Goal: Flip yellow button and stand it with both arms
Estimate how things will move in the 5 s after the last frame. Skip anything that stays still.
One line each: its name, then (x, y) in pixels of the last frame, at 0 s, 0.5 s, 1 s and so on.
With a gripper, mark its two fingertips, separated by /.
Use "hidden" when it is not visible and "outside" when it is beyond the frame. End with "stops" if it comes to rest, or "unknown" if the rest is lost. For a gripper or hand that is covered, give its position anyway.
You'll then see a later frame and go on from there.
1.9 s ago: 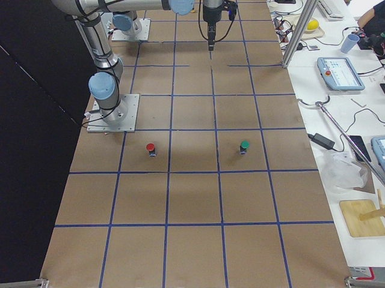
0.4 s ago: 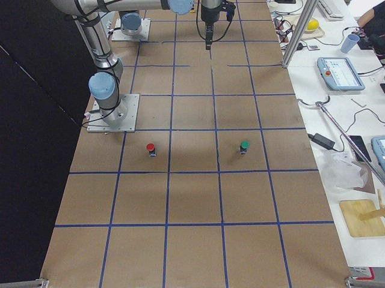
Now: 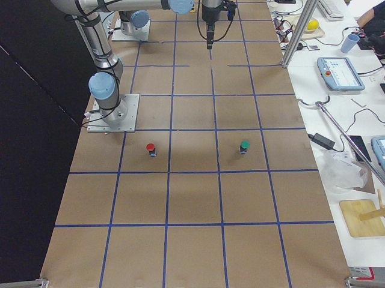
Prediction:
robot's left gripper: outside outside/(200, 0) (195, 2)/(195, 8) (193, 2)/(192, 7) (192, 1)/(193, 7) (193, 3)/(193, 6) (195, 1)/(195, 3) (202, 2)/(201, 2) (206, 2)/outside outside outside
robot's right gripper: (210, 36)/(209, 48) (209, 34)/(209, 47) (209, 33)/(208, 46) (209, 34)/(208, 47) (209, 33)/(208, 46) (209, 34)/(208, 47) (209, 34)/(208, 47) (210, 34)/(209, 48) (211, 38)/(212, 52) (208, 45)/(211, 62) (197, 31)/(195, 53)

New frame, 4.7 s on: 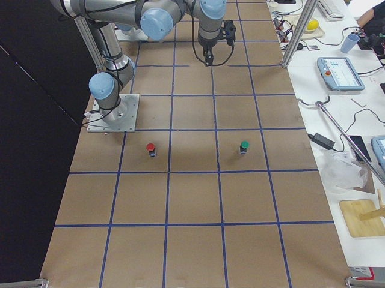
robot's right gripper: (204, 44)/(206, 63) (197, 22)/(192, 44) (207, 2)/(199, 24) outside/(201, 10) outside/(202, 6) outside outside outside outside outside outside

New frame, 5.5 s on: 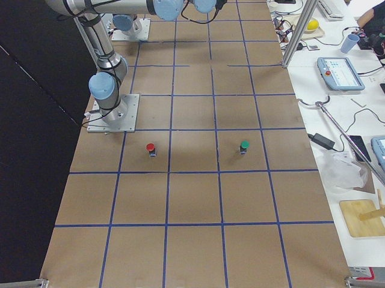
yellow push button: hidden hidden (196, 25) (197, 45) (198, 76) (199, 106) (201, 128) (201, 145) (198, 147) stops
robot's left gripper: outside outside outside (213, 10)/outside (212, 18)/(216, 16) (203, 1)/(206, 6) outside outside outside outside outside
robot's right gripper: outside outside outside/(199, 9) (202, 42)/(199, 49) (202, 78)/(200, 83) (203, 101)/(199, 106) (206, 125)/(203, 130) (202, 144)/(200, 150) (199, 145)/(197, 151) (199, 144)/(196, 151) (200, 141)/(197, 151)

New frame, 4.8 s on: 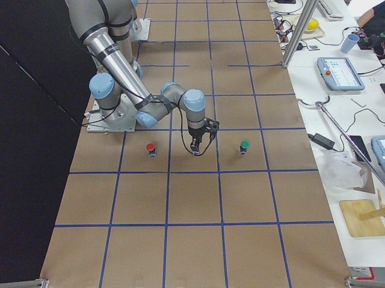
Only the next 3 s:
robot's right gripper: (200, 143)/(197, 151) (203, 138)/(198, 152) (209, 126)/(205, 142) (212, 85)/(211, 101) (213, 49)/(214, 63) (213, 28)/(213, 41) (212, 27)/(213, 39)

